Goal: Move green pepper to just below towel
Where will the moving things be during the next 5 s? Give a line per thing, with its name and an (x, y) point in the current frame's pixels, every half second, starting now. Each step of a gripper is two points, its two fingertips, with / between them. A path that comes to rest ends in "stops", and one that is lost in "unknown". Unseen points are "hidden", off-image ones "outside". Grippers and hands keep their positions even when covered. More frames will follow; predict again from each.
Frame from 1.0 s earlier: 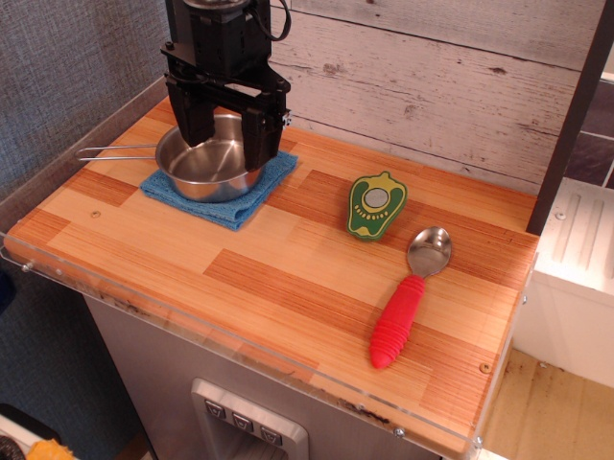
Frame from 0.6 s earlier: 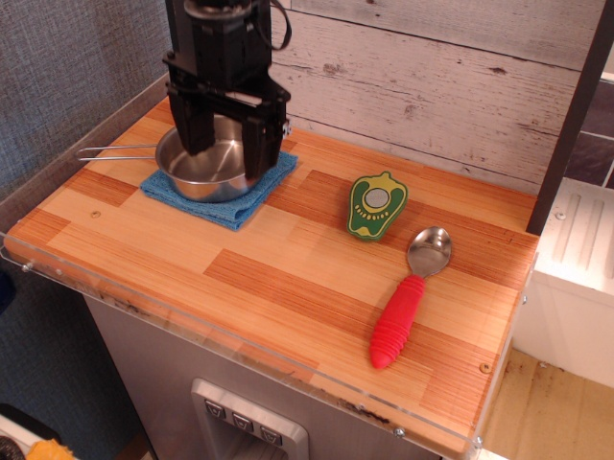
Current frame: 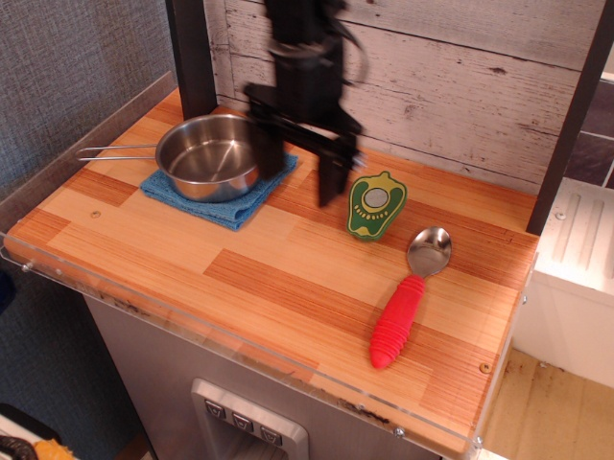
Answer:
green toy pepper half: (376, 205) (375, 205) (366, 202) (361, 202) (319, 194) (213, 173) (117, 190) (99, 221) (119, 226) (148, 224) (177, 222)
black robot gripper: (270, 174)/(328, 202) (338, 192)/(395, 223) (335, 195)/(390, 226) (331, 201)/(382, 229) (292, 196)/(340, 221) (191, 172)/(238, 200) (96, 185)/(142, 213) (78, 215)/(122, 244) (93, 205)/(141, 235) (118, 185)/(170, 215) (142, 165)/(199, 195)

